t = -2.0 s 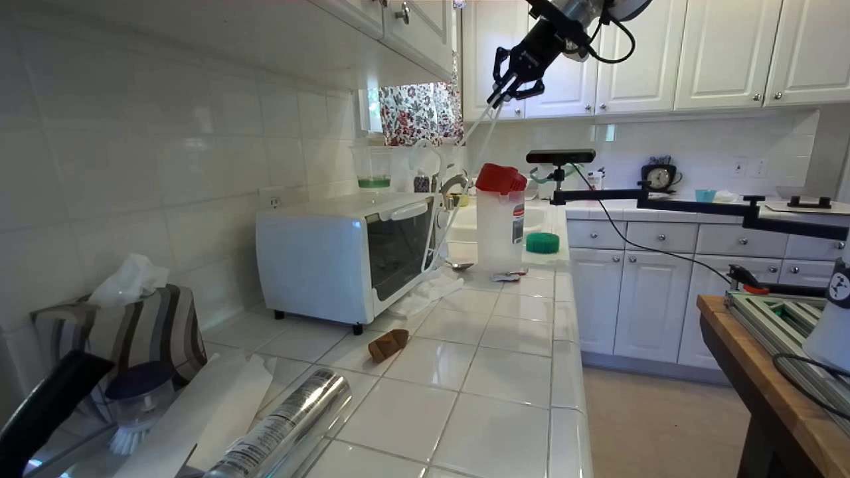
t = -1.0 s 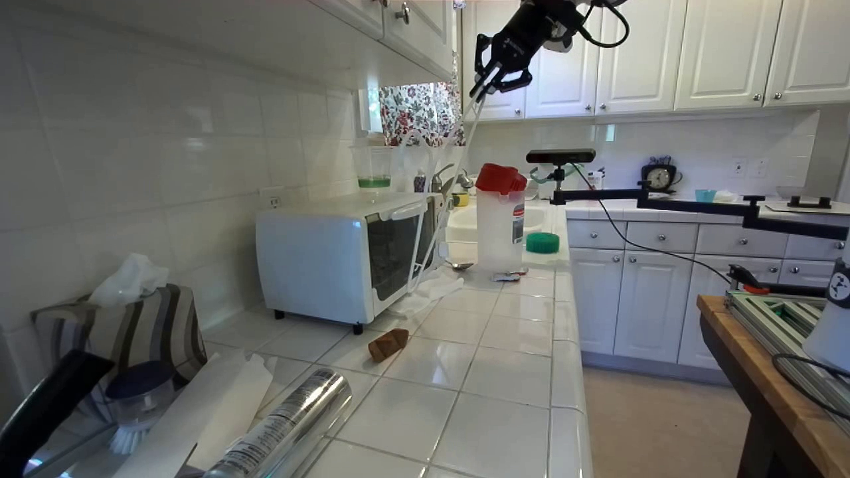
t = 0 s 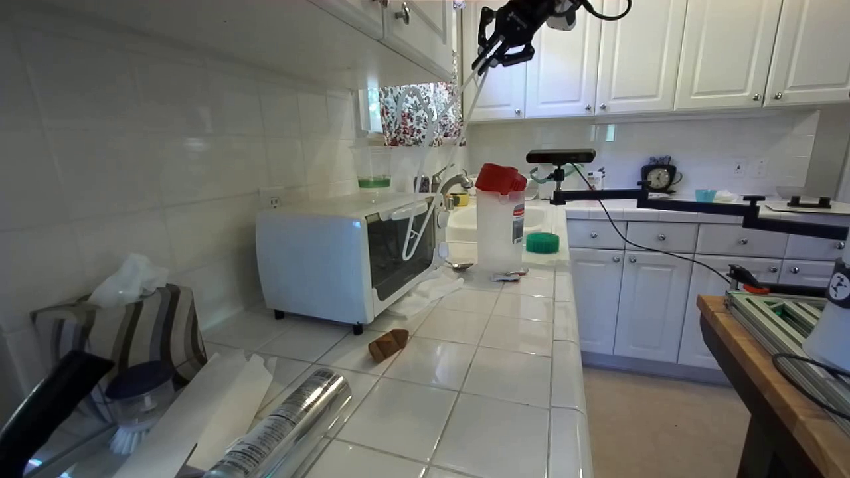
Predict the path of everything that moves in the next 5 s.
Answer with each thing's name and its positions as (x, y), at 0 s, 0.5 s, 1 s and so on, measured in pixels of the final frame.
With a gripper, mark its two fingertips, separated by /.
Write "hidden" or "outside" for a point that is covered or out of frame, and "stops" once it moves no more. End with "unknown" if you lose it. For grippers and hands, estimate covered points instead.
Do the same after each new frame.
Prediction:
white plastic clothes hanger: (437, 149) (437, 129) (441, 119) (440, 108) (428, 95) (417, 83) (412, 78) (410, 71) (413, 76) (412, 83) (412, 88)
gripper: (479, 74)/(475, 70) (480, 56)/(476, 52) (485, 50)/(481, 46) (484, 41)/(480, 37) (478, 31)/(475, 28) (471, 23)/(468, 19) (468, 18)/(465, 14) (468, 8)/(464, 4) (465, 24)/(462, 21) (461, 36)/(458, 33) (458, 46)/(455, 43)

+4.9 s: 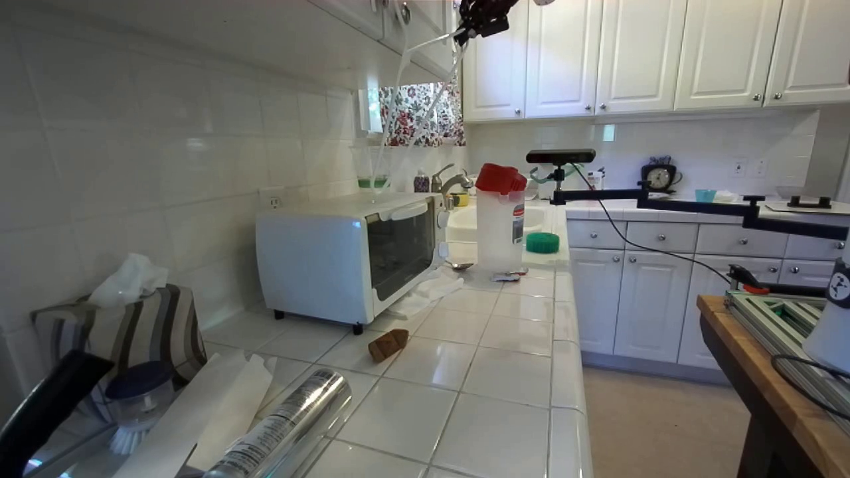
white plastic clothes hanger: (412, 88) (414, 91) (414, 94) (410, 99) (405, 103) (399, 108) (392, 112) (385, 111) (340, 82) (376, 111) (376, 109)
gripper: (459, 44)/(455, 41) (457, 50)/(454, 47) (459, 54)/(455, 51) (460, 73)/(456, 71) (458, 89)/(454, 87) (451, 95)/(447, 93) (447, 106)/(443, 104) (447, 105)/(444, 103) (460, 106)/(438, 98) (474, 108)/(439, 97) (473, 107)/(437, 97)

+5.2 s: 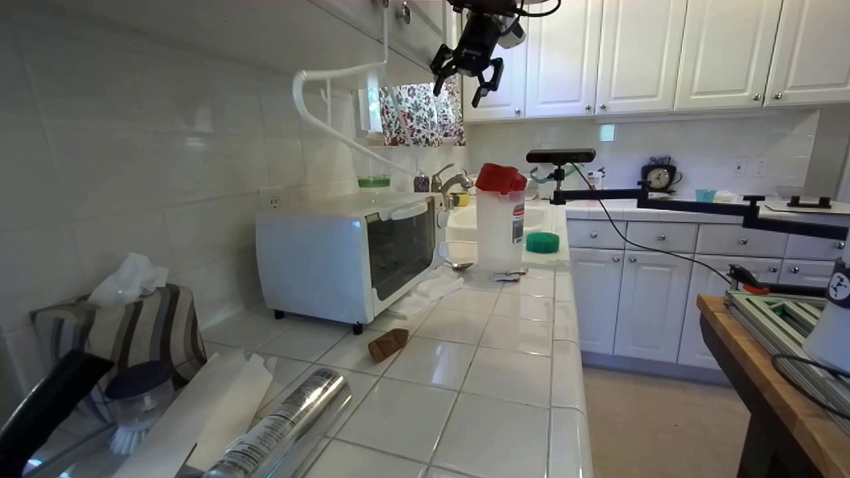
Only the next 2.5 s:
white plastic clothes hanger: (365, 105) (384, 114) (380, 113) (369, 107) (373, 110) (365, 110)
gripper: (473, 107)/(437, 97) (496, 106)/(451, 100) (531, 87)/(486, 75) (534, 110)/(500, 94) (515, 113)/(492, 96) (514, 114)/(491, 96)

